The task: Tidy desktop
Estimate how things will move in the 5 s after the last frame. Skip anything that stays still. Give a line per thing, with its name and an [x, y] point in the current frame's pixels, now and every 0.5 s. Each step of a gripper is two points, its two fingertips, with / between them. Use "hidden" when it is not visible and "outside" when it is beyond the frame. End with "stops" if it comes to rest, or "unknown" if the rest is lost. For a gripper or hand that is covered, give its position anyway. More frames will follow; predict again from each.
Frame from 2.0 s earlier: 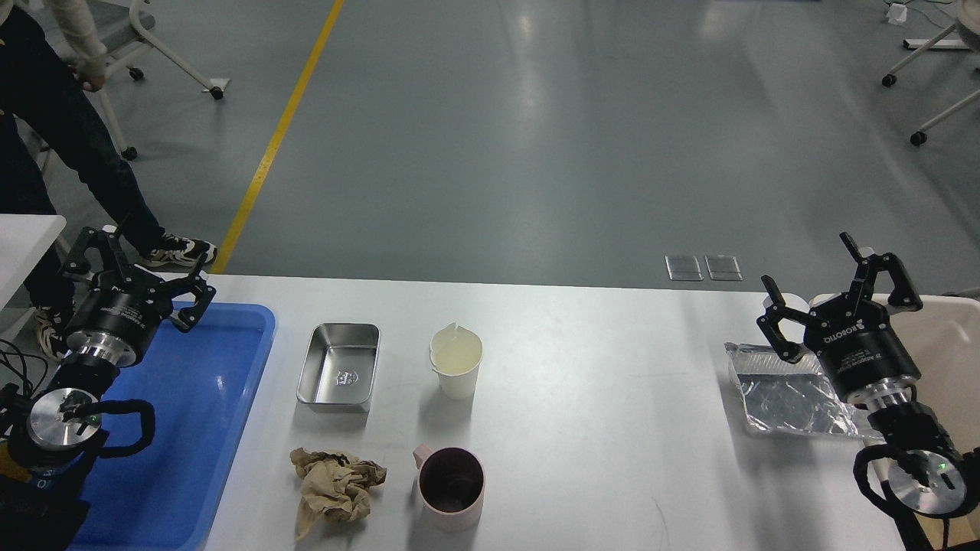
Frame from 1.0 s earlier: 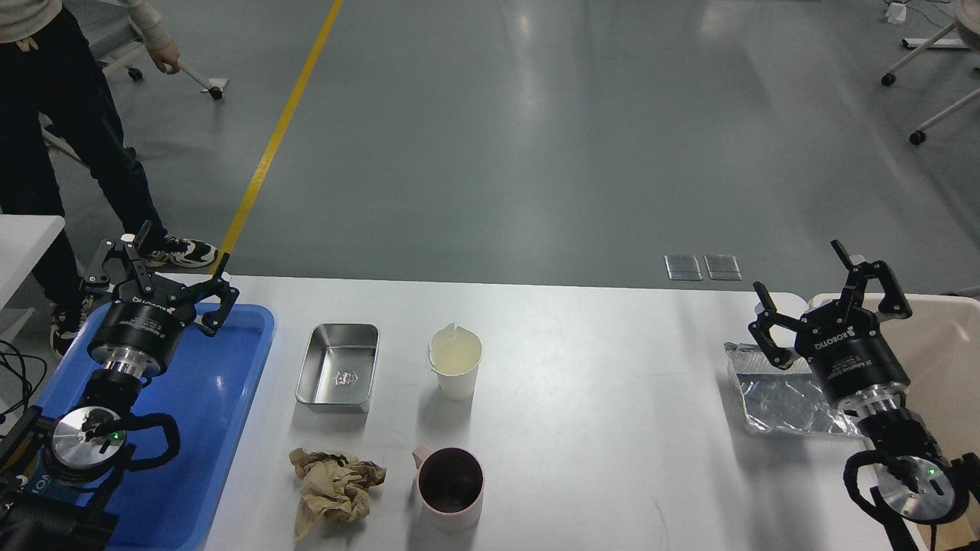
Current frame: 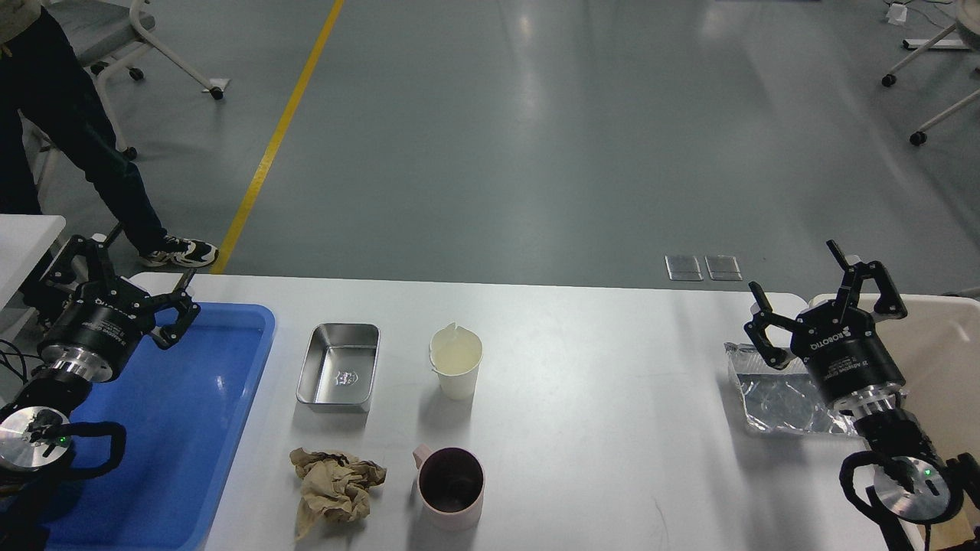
robot's left gripper: [120, 229]/[180, 273] [102, 233]/[143, 287] [1, 258]/[14, 322] outside [67, 233]/[50, 288] [248, 300]/[213, 334] [377, 384]/[334, 404] [426, 432]/[382, 448] [438, 462]/[395, 475] [445, 477]/[413, 486] [443, 497]/[429, 500]

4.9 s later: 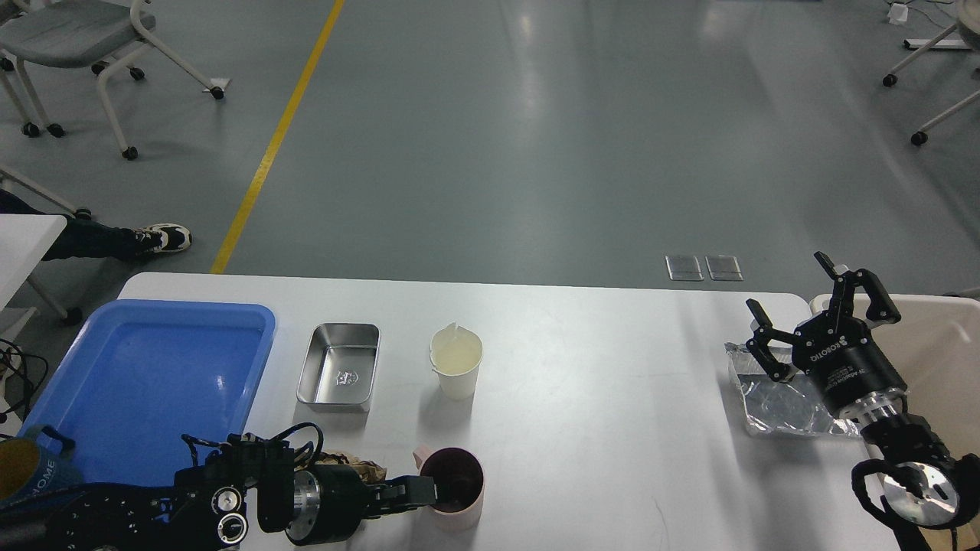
pink mug: [450, 487] [460, 496] [469, 504] [337, 456] [191, 404] [120, 421] [118, 452] [136, 468] [145, 466] [152, 466] [153, 467]
robot's left gripper: [443, 492]/[425, 497] [432, 505]/[432, 505] [435, 497]/[435, 497] [347, 439]/[347, 439] [160, 402]/[160, 402] [52, 421]/[52, 421] [69, 449]/[69, 449] [95, 470]/[95, 470] [111, 463]/[90, 470] [148, 451]/[89, 472] [114, 353]/[55, 374]

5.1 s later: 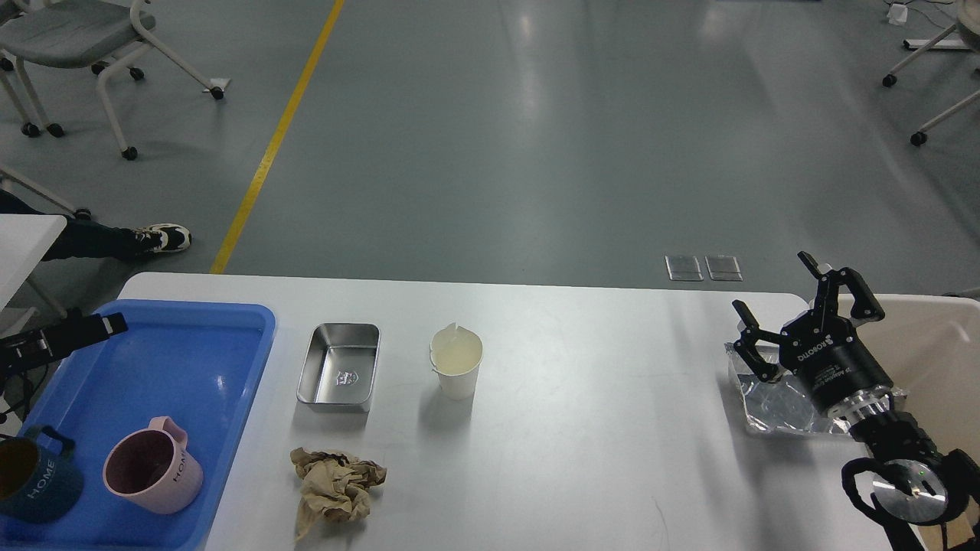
small steel tray: [338, 367] [338, 367] [338, 367] [338, 367] [338, 367] [338, 367] [338, 367] [338, 369] [336, 375] [329, 369] [337, 318]
robot's left gripper: [127, 312]/[71, 331] [112, 289]/[54, 308] [135, 306]/[79, 325] [214, 313]/[168, 337] [266, 313]/[224, 337] [308, 343]/[264, 358] [321, 368]/[281, 379] [328, 383]/[300, 389] [308, 388]/[307, 388] [302, 390]/[302, 390] [311, 337]/[311, 337]

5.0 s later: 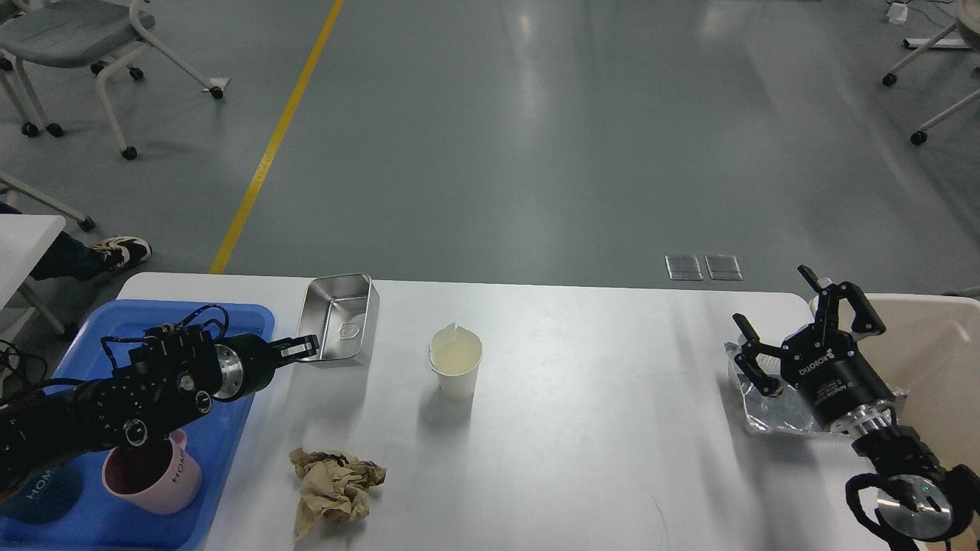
small steel tray: [338, 318] [285, 282] [130, 292] [127, 320] [143, 333] [179, 345] [188, 356] [198, 354] stops
robot's left gripper: [312, 337]/[312, 337] [216, 285]/[216, 285] [92, 316]/[91, 316] [93, 348]/[92, 349] [116, 358]/[114, 359] [153, 367]/[150, 368] [178, 359]/[122, 377] [152, 258]/[119, 302] [180, 191]/[188, 247] [202, 186]/[251, 236] [187, 236]/[250, 273]
robot's right gripper: [796, 260]/[738, 304] [791, 258]/[734, 303] [786, 259]/[730, 304] [780, 261]/[725, 307] [782, 262]/[727, 308] [782, 264]/[727, 309] [782, 263]/[727, 309] [781, 262]/[726, 307] [781, 263]/[726, 308] [783, 262]/[728, 308] [759, 260]/[725, 312]

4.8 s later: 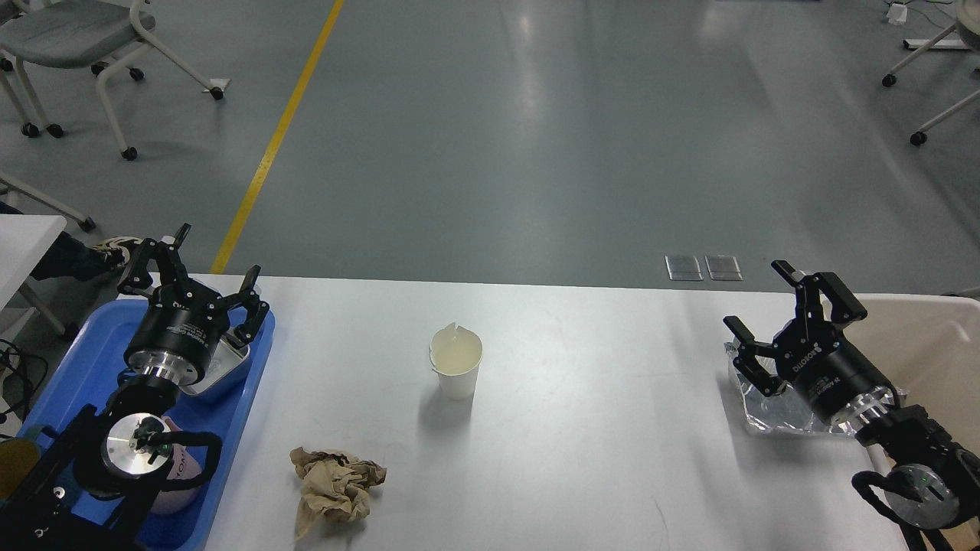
robot's left gripper: [196, 223]/[258, 262] [171, 238]/[236, 273] [169, 239]/[234, 274] [170, 236]/[235, 271] [168, 241]/[232, 276] [174, 243]/[236, 279] [176, 248]/[238, 284] [182, 254]/[242, 291] [181, 260]/[241, 296] [183, 262]/[242, 298] [185, 268]/[244, 305]
robot's right gripper: [774, 254]/[728, 305] [756, 250]/[760, 294] [736, 293]/[772, 315] [782, 339]/[842, 337] [866, 360]/[933, 334] [928, 357]/outside [943, 401]/outside [886, 391]/[953, 395] [868, 395]/[934, 399] [846, 406]/[909, 413] [854, 414]/[917, 427]

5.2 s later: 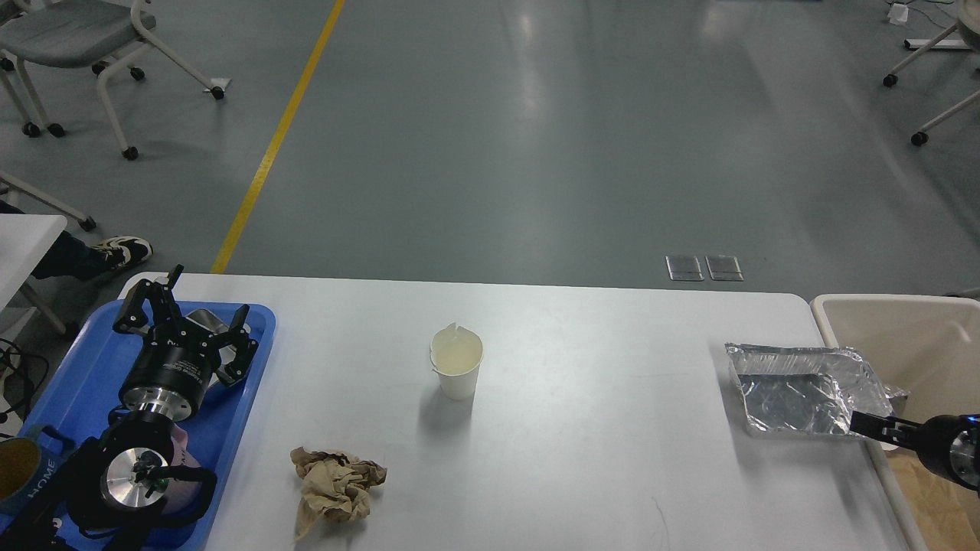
aluminium foil tray: [810, 392] [808, 390] [808, 389] [808, 389] [807, 383] [804, 357] [833, 320] [861, 305] [846, 311] [755, 328] [675, 344]
robot's left gripper: [185, 268]/[244, 305] [183, 272]/[241, 309] [183, 274]/[242, 310] [182, 276]/[241, 312] [181, 275]/[240, 312] [178, 275]/[236, 311] [175, 272]/[234, 310] [167, 268]/[225, 306] [166, 271]/[221, 312] [192, 268]/[242, 314] [191, 242]/[239, 292]
robot's right gripper: [848, 414]/[910, 429] [839, 414]/[879, 424] [854, 423]/[875, 427] [853, 429]/[853, 429] [852, 432]/[852, 432] [839, 406]/[839, 406] [873, 369]/[873, 369] [883, 356]/[883, 356] [908, 370]/[908, 370] [798, 361]/[798, 361] [724, 362]/[724, 362]

